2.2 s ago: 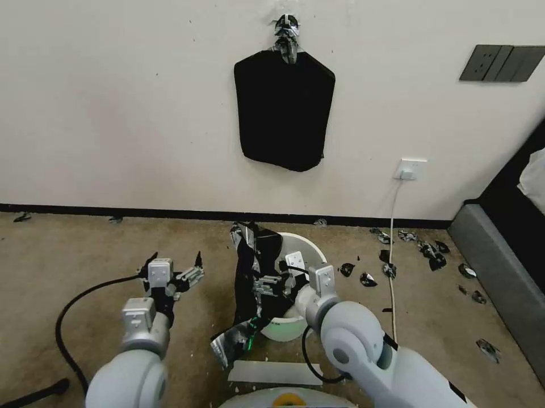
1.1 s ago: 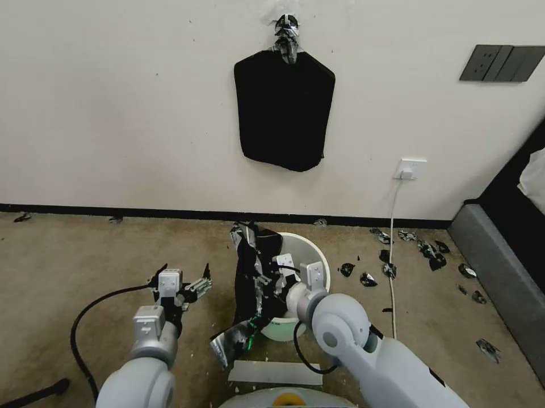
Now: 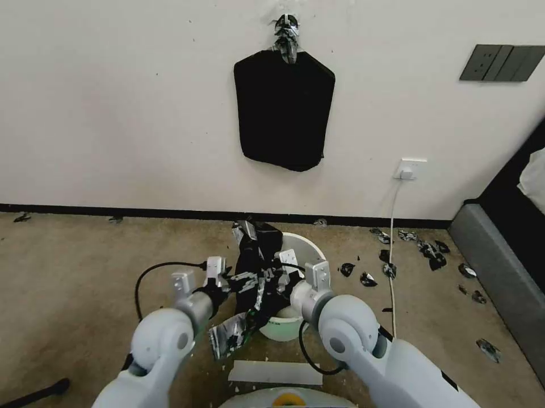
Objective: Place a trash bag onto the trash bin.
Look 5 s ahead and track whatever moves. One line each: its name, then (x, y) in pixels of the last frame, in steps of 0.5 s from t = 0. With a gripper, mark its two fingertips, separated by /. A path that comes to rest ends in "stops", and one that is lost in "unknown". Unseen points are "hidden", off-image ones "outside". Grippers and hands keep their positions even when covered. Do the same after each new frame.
black trash bag: (254, 288) (254, 286) (254, 285) (252, 284) (250, 284) (244, 277) (249, 257) (250, 248) (251, 252) (254, 254) (257, 256)
pale green trash bin: (283, 286) (282, 286) (281, 286) (275, 288) (270, 290) (264, 294) (261, 289) (255, 271) (253, 267) (255, 268) (257, 269)
robot's left gripper: (232, 271)/(262, 269) (226, 274)/(257, 273) (233, 276)/(256, 275) (241, 276)/(248, 275) (234, 281)/(235, 281) (225, 285)/(226, 285) (220, 269)/(221, 269) (214, 253)/(215, 253) (213, 247)/(214, 247) (216, 257)/(217, 256) (219, 250)/(220, 250)
robot's right gripper: (260, 264)/(260, 264) (263, 263)/(263, 263) (266, 264)/(266, 264) (266, 263)/(266, 263) (265, 254)/(265, 254) (276, 238)/(276, 238) (296, 234)/(296, 234) (304, 247)/(304, 247) (304, 263)/(303, 263) (298, 245)/(298, 245) (308, 255)/(308, 256)

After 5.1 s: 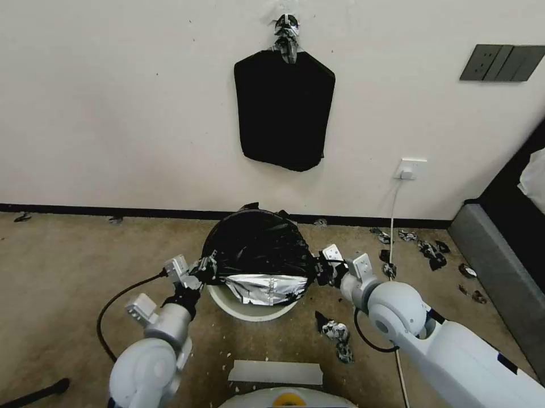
black trash bag: (258, 257) (250, 254) (244, 252) (246, 253) (252, 254) (258, 255) (260, 255) (260, 255) (261, 256) stops
pale green trash bin: (257, 269) (249, 265) (243, 262) (244, 262) (250, 263) (255, 263) (256, 263) (257, 262) (258, 262) stops
robot's left gripper: (217, 245)/(219, 245) (211, 252)/(213, 251) (203, 255)/(204, 254) (208, 252)/(209, 252) (219, 252)/(220, 252) (220, 253)/(221, 252) (220, 252)/(221, 252) (219, 251)/(220, 251) (219, 250)/(220, 249) (219, 247)/(220, 246) (225, 255)/(226, 254)
robot's right gripper: (310, 259)/(310, 259) (311, 253)/(305, 257) (331, 234)/(307, 244) (293, 237)/(274, 280) (289, 254)/(274, 297) (285, 262)/(274, 298) (280, 277)/(276, 291) (276, 290)/(276, 291) (269, 307)/(269, 307) (268, 326)/(268, 326) (275, 318)/(275, 318)

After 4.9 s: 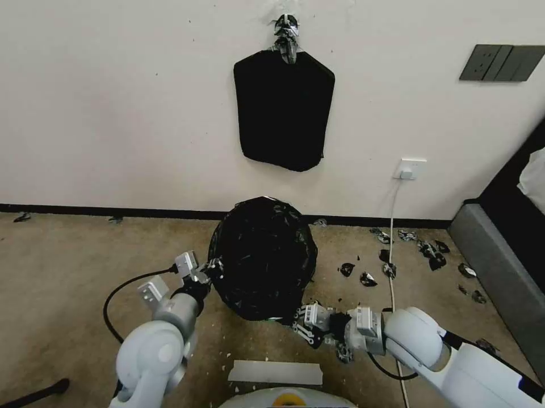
black trash bag: (262, 259) (265, 261) (268, 262) (271, 263) (261, 257) (252, 259) (250, 265) (248, 270) (248, 272) (252, 275) (256, 276)
pale green trash bin: (261, 263) (265, 264) (268, 265) (271, 266) (260, 258) (251, 260) (250, 265) (248, 270) (248, 273) (252, 275) (256, 278)
robot's left gripper: (224, 254)/(225, 253) (229, 258)/(230, 258) (230, 260)/(231, 260) (230, 261)/(231, 260) (222, 259)/(223, 259) (215, 260)/(216, 259) (212, 265)/(213, 265) (209, 265)/(210, 264) (206, 262)/(207, 262) (210, 263)/(211, 262) (213, 263)/(214, 263)
robot's right gripper: (274, 319)/(274, 319) (282, 313)/(282, 313) (295, 307)/(295, 307) (299, 304)/(299, 305) (300, 302)/(294, 322) (311, 293)/(300, 330) (348, 210)/(324, 224) (285, 218)/(276, 225) (248, 259)/(248, 259) (249, 262)/(249, 262) (253, 266)/(253, 266)

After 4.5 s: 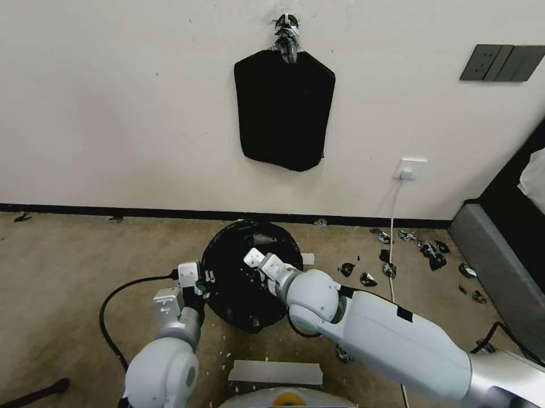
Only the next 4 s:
black trash bag: (252, 275) (256, 276) (260, 281) (266, 291) (271, 299) (275, 300) (280, 297) stops
pale green trash bin: (252, 275) (256, 278) (260, 283) (266, 292) (271, 300) (275, 301) (280, 299) stops
robot's left gripper: (210, 263)/(211, 262) (213, 263)/(214, 263) (213, 264)/(214, 264) (221, 275)/(222, 274) (233, 295)/(234, 295) (229, 297)/(241, 293) (219, 291)/(249, 281) (186, 245)/(223, 243) (175, 253)/(214, 253)
robot's right gripper: (249, 262)/(249, 262) (253, 266)/(253, 266) (258, 267)/(257, 268) (259, 237)/(259, 238) (281, 220)/(263, 232) (285, 224)/(253, 248) (284, 227)/(252, 250) (348, 219)/(312, 227) (382, 239)/(343, 245)

